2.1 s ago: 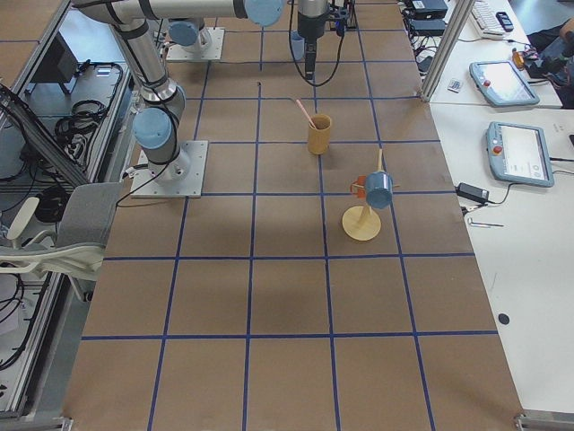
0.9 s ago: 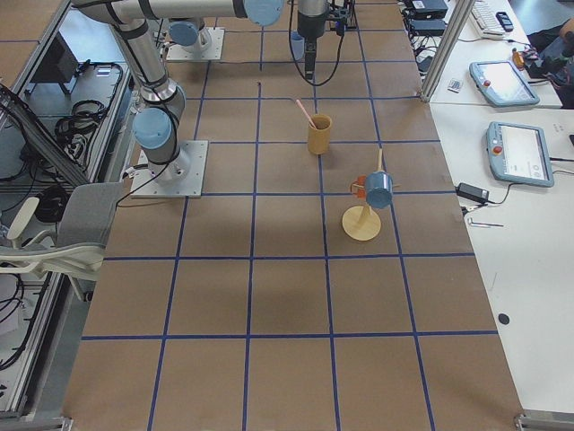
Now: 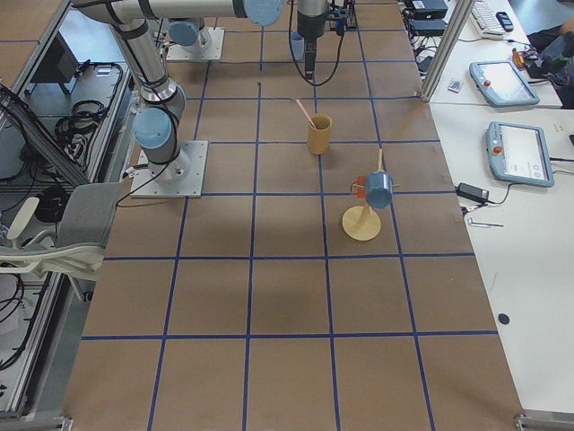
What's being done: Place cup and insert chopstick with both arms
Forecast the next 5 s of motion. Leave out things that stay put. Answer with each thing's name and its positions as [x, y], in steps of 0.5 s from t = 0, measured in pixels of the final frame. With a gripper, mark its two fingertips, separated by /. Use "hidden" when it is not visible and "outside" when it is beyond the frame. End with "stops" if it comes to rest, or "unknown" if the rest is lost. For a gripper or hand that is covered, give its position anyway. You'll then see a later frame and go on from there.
robot's left gripper: outside outside [302, 1]/[297, 10] [298, 16]/[295, 25] [297, 22]/[296, 32] [295, 31]/[295, 40] [297, 36]/[297, 37] [306, 39]/[306, 40] [310, 60]/[311, 61] [315, 72]/[316, 73] [316, 76]/[317, 77]
robot's right gripper: [310, 61]/[309, 79] [309, 61]/[309, 79] [301, 66]/[300, 84] [309, 88]/[305, 106] [316, 95]/[309, 112] [310, 98]/[303, 114] [307, 102]/[302, 113] [305, 106]/[301, 113] [305, 107]/[301, 113] stops

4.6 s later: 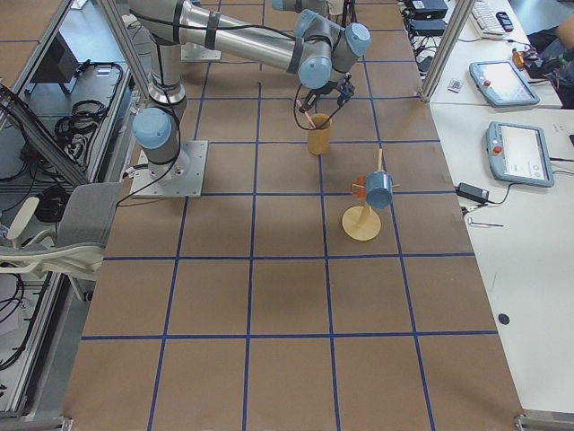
pink chopstick: [311, 122] [313, 120] [315, 118] [316, 110] [316, 99] [319, 83] [323, 60] [327, 41] [325, 42] [322, 46] [319, 56]
robot's left gripper: [316, 73]/[316, 74] [316, 76]/[317, 77] [316, 74]/[317, 78] [317, 63]/[321, 73] [320, 42]/[323, 53] [324, 8]/[326, 19] outside outside outside stops
robot's right gripper: [304, 108]/[301, 112] [303, 107]/[303, 108] [307, 104]/[306, 105] [309, 94]/[308, 95] [309, 81]/[308, 82] [307, 62]/[306, 64] [312, 35]/[310, 36] [322, 19]/[320, 20] [323, 22]/[321, 23] [319, 27]/[317, 28] [317, 29]/[315, 29]

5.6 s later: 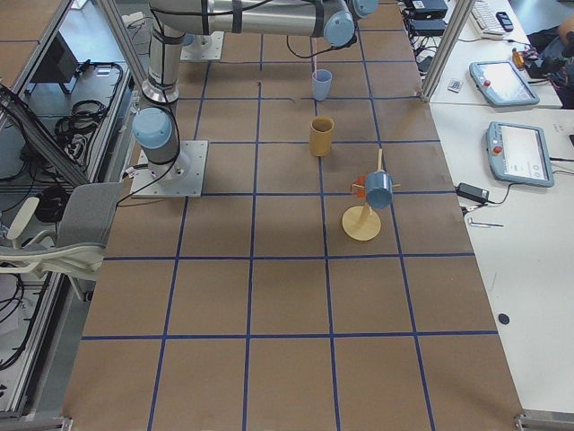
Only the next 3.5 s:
robot's right gripper: [320, 29]/[312, 32] [333, 27]/[313, 36] [332, 43]/[315, 57] [320, 55]/[314, 73] [319, 52]/[318, 70] [308, 57]/[308, 74] [305, 59]/[304, 76] [304, 59]/[303, 76]

